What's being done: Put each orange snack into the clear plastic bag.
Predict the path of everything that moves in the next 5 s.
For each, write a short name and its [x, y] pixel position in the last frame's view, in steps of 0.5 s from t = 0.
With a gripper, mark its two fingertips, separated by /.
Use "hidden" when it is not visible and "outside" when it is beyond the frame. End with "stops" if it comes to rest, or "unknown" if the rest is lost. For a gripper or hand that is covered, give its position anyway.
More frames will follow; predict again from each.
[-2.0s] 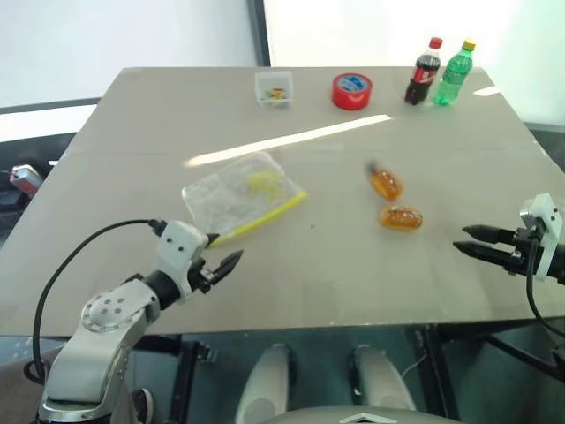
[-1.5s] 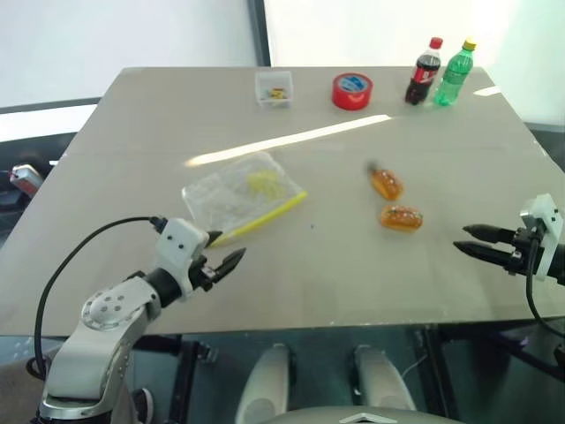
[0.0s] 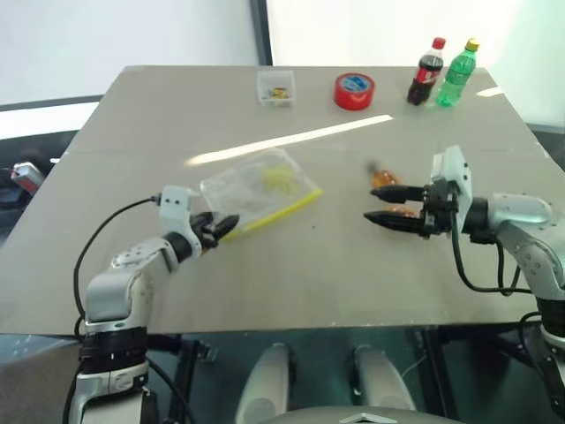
clear plastic bag with yellow zipper: [260, 192] [274, 191] [288, 201] [289, 195] [291, 179] [288, 170] [289, 170] [297, 170] [305, 168] [309, 172] [307, 173]
left gripper: [216, 214]/[239, 216] [242, 217]/[247, 216] [257, 227]/[262, 227] [254, 221]/[262, 222] [239, 191]/[257, 200] [262, 197]/[274, 215] [264, 196]/[272, 209] [275, 199]/[277, 202] [283, 198]/[286, 200] [289, 204]/[292, 206] [289, 201]/[292, 204]
right gripper: [370, 192]/[363, 215] [347, 197]/[340, 221] [329, 201]/[326, 218] [326, 204]/[325, 207] [331, 185]/[330, 188] [326, 175]/[326, 178] [326, 175]/[324, 182] [328, 180]/[323, 196] [329, 183]/[327, 188] [329, 181]/[326, 189] [326, 178]/[319, 206]

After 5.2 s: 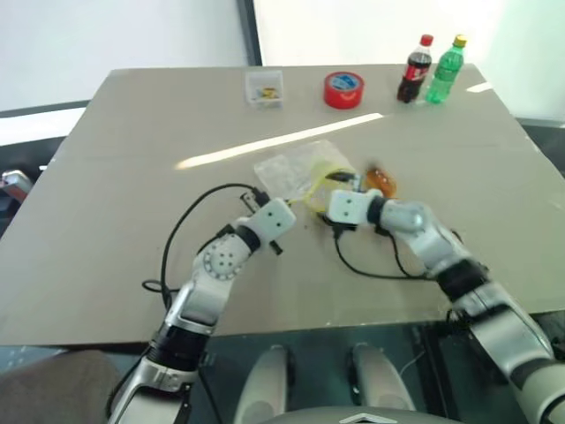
clear plastic bag with yellow zipper: [306, 174] [305, 168] [305, 168] [311, 169] [314, 169] [316, 169] [322, 171] [328, 169] [331, 165] stops
orange bread-shaped snack: hidden [393, 216] [391, 211] [365, 197] [353, 185] [335, 180] [329, 166] [329, 160] [331, 160] stops
left gripper: [289, 201]/[291, 203] [287, 197]/[290, 200] [285, 197]/[288, 200] [291, 200]/[293, 202] [299, 203]/[302, 206] [308, 207]/[311, 210] [315, 206]/[317, 209] [311, 197]/[314, 200] [308, 189]/[311, 192] stops
right gripper: [325, 177]/[316, 213] [395, 189]/[378, 220] [403, 210]/[398, 222] [377, 196]/[372, 207] [366, 181]/[361, 195] [347, 175]/[342, 188] [339, 160]/[339, 179] [364, 166]/[352, 192] [384, 174]/[368, 200] [396, 177]/[385, 195] [399, 176]/[393, 188]

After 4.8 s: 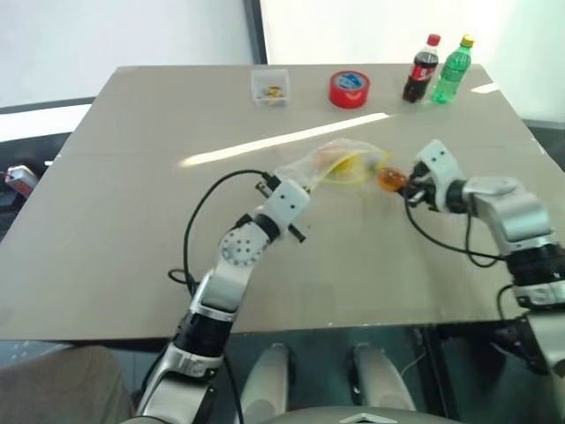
clear plastic bag with yellow zipper: [333, 163] [331, 163] [329, 163] [331, 164] [329, 165] [333, 164] [350, 160] [371, 165] [368, 176] stops
orange bread-shaped snack: [335, 158] [332, 158] [332, 158] [332, 159] [329, 159] [332, 160] [348, 158] [369, 170] [366, 185] stops
orange bread-shaped snack: [393, 180] [383, 175] [358, 167] [344, 173] [342, 175] [343, 173] [351, 164] [363, 180] [360, 192] stops
left gripper: [306, 187]/[309, 190] [306, 187]/[309, 190] [308, 189]/[311, 192] [307, 187]/[310, 190] [307, 185]/[310, 188] [306, 183]/[309, 185] [306, 169]/[309, 171] [320, 145]/[323, 148] [328, 155]/[331, 158] stops
right gripper: [402, 178]/[395, 190] [395, 173]/[388, 185] [370, 165]/[365, 176] [373, 157]/[366, 178] [403, 166]/[395, 184] [383, 155]/[381, 166] [402, 136]/[400, 142] [434, 119]/[427, 139] [366, 142]/[363, 170] [347, 139]/[344, 166] [344, 148]/[343, 157]

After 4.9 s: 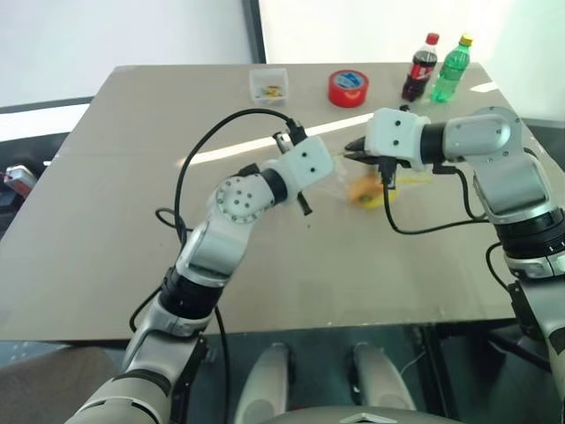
clear plastic bag with yellow zipper: [369, 180] [367, 180] [366, 182] [366, 182] [366, 182] [367, 182] [368, 182] [370, 184] [341, 179] stops
orange bread-shaped snack: [368, 187] [366, 187] [365, 189] [365, 189] [365, 189] [365, 189] [365, 188] [366, 190] [335, 188] [331, 186] [335, 184]
orange bread-shaped snack: [362, 192] [360, 192] [358, 193] [358, 193] [358, 193] [358, 193] [358, 193] [358, 194] [329, 187] [323, 185] [325, 184]
left gripper: [328, 154]/[331, 156] [327, 156]/[329, 159] [325, 158]/[328, 160] [326, 158]/[328, 161] [326, 158]/[328, 161] [326, 158]/[329, 161] [328, 157]/[331, 160] [331, 161]/[334, 163] [299, 152]/[301, 154] [299, 150]/[302, 153] [310, 151]/[312, 154]
right gripper: [344, 148]/[343, 156] [341, 150]/[340, 157] [339, 152]/[338, 159] [335, 146]/[335, 167] [332, 147]/[333, 167] [334, 147]/[334, 165] [337, 151]/[337, 159] [344, 157]/[344, 163] [385, 153]/[385, 159] [372, 148]/[372, 160] [344, 142]/[344, 164]

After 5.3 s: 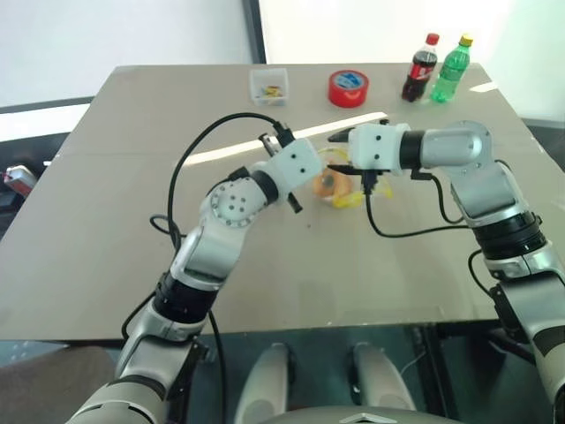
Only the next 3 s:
clear plastic bag with yellow zipper: [343, 178] [343, 178] [343, 178] [345, 177] [347, 177] [349, 170] [344, 162]
orange bread-shaped snack: [338, 183] [338, 183] [338, 183] [341, 184] [346, 186] [351, 182] [351, 161]
orange bread-shaped snack: [326, 183] [325, 183] [325, 183] [327, 182] [331, 183] [333, 180] [334, 163]
left gripper: [316, 152]/[319, 155] [316, 152]/[318, 155] [316, 152]/[318, 155] [315, 153]/[318, 155] [312, 155]/[315, 158] [309, 151]/[312, 153] [294, 167]/[304, 183]
right gripper: [328, 139]/[327, 166] [328, 145]/[327, 159] [328, 146]/[327, 157] [344, 148]/[345, 154] [376, 149]/[376, 154] [388, 140]/[388, 145] [398, 163]/[394, 179]

